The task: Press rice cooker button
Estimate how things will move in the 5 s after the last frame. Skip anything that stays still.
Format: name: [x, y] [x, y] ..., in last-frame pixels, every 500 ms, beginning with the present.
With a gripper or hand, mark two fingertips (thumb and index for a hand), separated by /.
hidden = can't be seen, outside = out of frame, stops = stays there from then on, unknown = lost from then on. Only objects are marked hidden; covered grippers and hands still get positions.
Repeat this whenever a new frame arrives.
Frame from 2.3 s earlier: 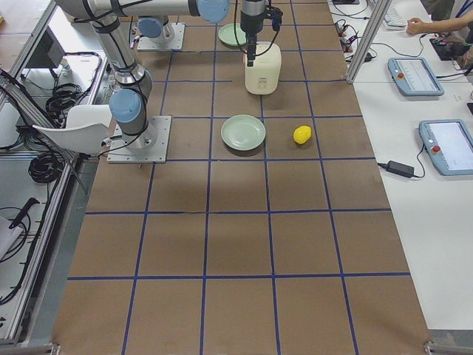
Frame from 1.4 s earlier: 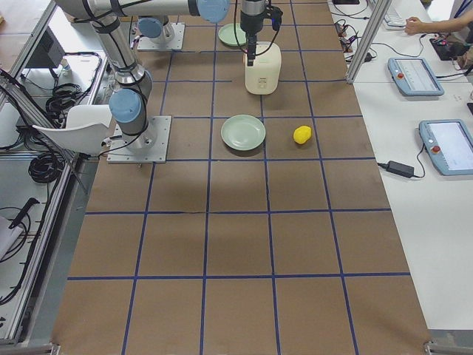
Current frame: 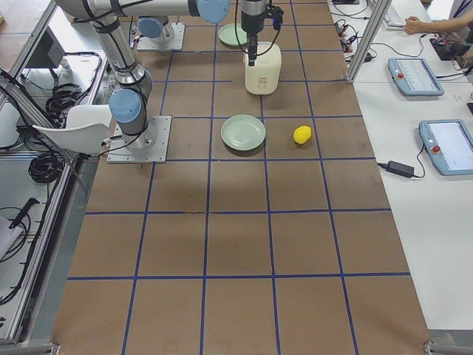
robot's right gripper: [251, 51]/[252, 66] [257, 56]/[257, 62] [259, 56]/[259, 56] [263, 53]/[263, 53] [261, 49]/[261, 49] [259, 50]/[259, 50] [258, 52]/[258, 52] [261, 52]/[261, 52] [262, 55]/[262, 56] stops

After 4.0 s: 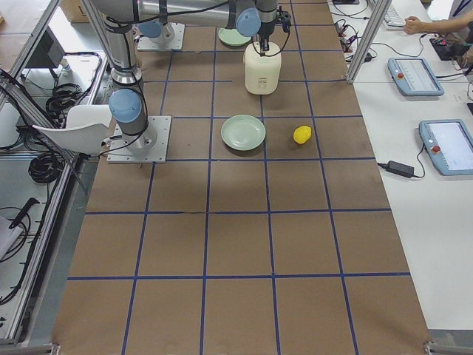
cream rice cooker lid: [263, 56] [263, 56] [263, 56] [263, 56] [263, 56] [263, 56] [263, 55] [263, 53] [263, 40] [263, 32] [262, 28]
robot's right gripper: [262, 56]/[262, 56] [263, 58]/[263, 58] [262, 58]/[262, 58] [261, 59]/[261, 59] [262, 60]/[262, 60] [262, 62]/[262, 62] [262, 62]/[262, 62] [260, 56]/[260, 56] [256, 47]/[256, 47] [259, 40]/[260, 44] [270, 35]/[273, 50]

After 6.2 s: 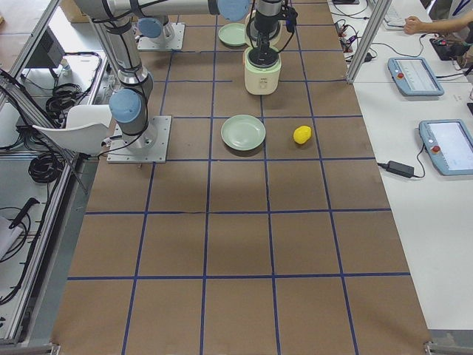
person's hand: [409, 21]/[404, 20] [409, 21]/[404, 20] [409, 21]/[404, 20] [409, 21]/[404, 20] [409, 21]/[404, 20] [407, 18]/[402, 19] [406, 16]/[400, 19] [402, 16]/[395, 19] stops

